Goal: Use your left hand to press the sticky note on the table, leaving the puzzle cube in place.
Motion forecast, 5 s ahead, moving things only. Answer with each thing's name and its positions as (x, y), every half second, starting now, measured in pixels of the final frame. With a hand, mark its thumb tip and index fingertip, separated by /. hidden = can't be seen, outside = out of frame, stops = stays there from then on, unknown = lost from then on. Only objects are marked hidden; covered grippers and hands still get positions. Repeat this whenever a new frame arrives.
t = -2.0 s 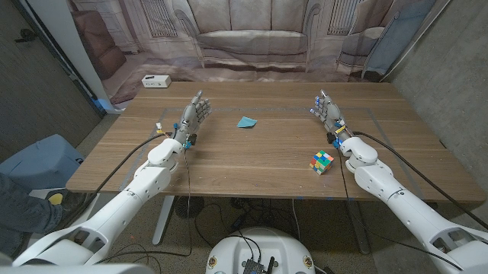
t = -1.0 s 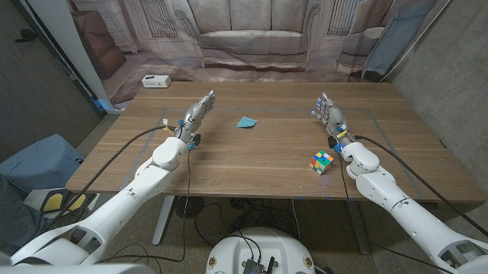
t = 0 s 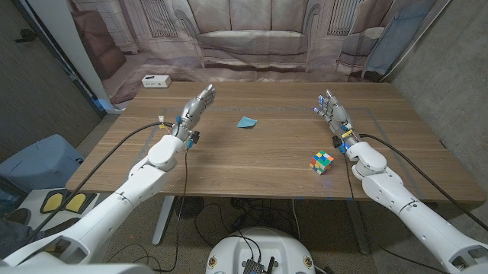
left robot hand: (211, 85)/(214, 90) (212, 81)/(213, 85) (220, 78)/(215, 79) (227, 79)/(220, 77) (234, 82)/(223, 77) (241, 86)/(227, 79) (246, 89)/(231, 80) (250, 91)/(231, 80) (255, 94)/(230, 79) (257, 97)/(232, 80) (257, 101)/(234, 83)
right robot hand: (328, 90)/(319, 97) (330, 92)/(322, 98) (334, 93)/(326, 100) (338, 95)/(330, 102) (341, 96)/(332, 103) (343, 97)/(334, 103) (345, 98)/(336, 104) (347, 99)/(337, 105) (350, 100)/(339, 106) stops

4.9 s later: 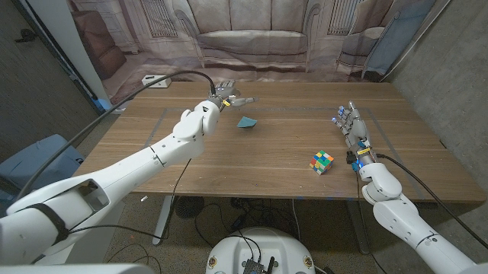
left robot hand: (256, 100)/(233, 81) (258, 105)/(238, 87) (259, 109)/(240, 92) (260, 112)/(242, 96) (263, 116)/(245, 100) (269, 119)/(249, 104) (271, 122)/(251, 107) (273, 124)/(252, 108) stops

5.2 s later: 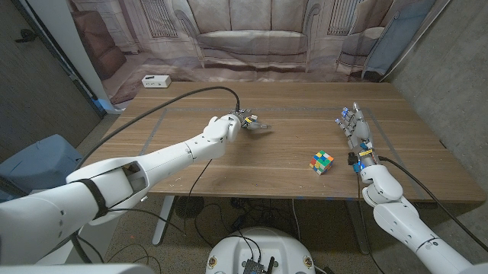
left robot hand: (270, 126)/(250, 111) (270, 127)/(250, 111) (268, 126)/(248, 111) (267, 126)/(247, 111) (266, 126)/(245, 111) (264, 125)/(244, 111) (262, 125)/(242, 110) (261, 124)/(240, 109) (259, 123)/(239, 109) stops

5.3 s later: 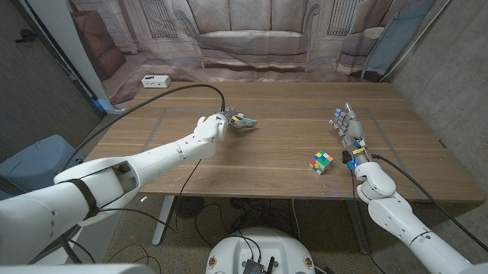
left robot hand: (256, 123)/(236, 109) (255, 124)/(234, 109) (254, 125)/(233, 110) (253, 125)/(234, 110) (253, 125)/(235, 111) (252, 124)/(236, 111) (252, 122)/(236, 110) (250, 119)/(236, 107) (248, 116)/(236, 105) (248, 113)/(236, 102) (247, 109)/(233, 101)

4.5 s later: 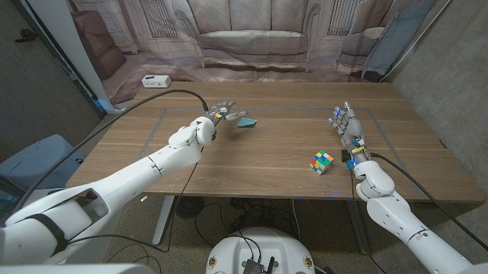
left robot hand: (248, 113)/(236, 102) (247, 109)/(233, 101) (243, 107)/(230, 101) (241, 103)/(228, 99) (240, 98)/(229, 97) (236, 95)/(227, 96) (233, 92)/(229, 96) (229, 89)/(232, 95) (222, 88)/(231, 96) (213, 90)/(225, 98) (205, 93)/(219, 101)
right robot hand: (345, 101)/(336, 108) (347, 101)/(338, 107) (347, 101)/(338, 107) (348, 102)/(338, 108) (347, 102)/(338, 109) (346, 101)/(337, 107) (345, 100)/(336, 106) (344, 100)/(334, 105) (341, 101)/(331, 106) (338, 101)/(328, 106) (336, 102)/(326, 107)

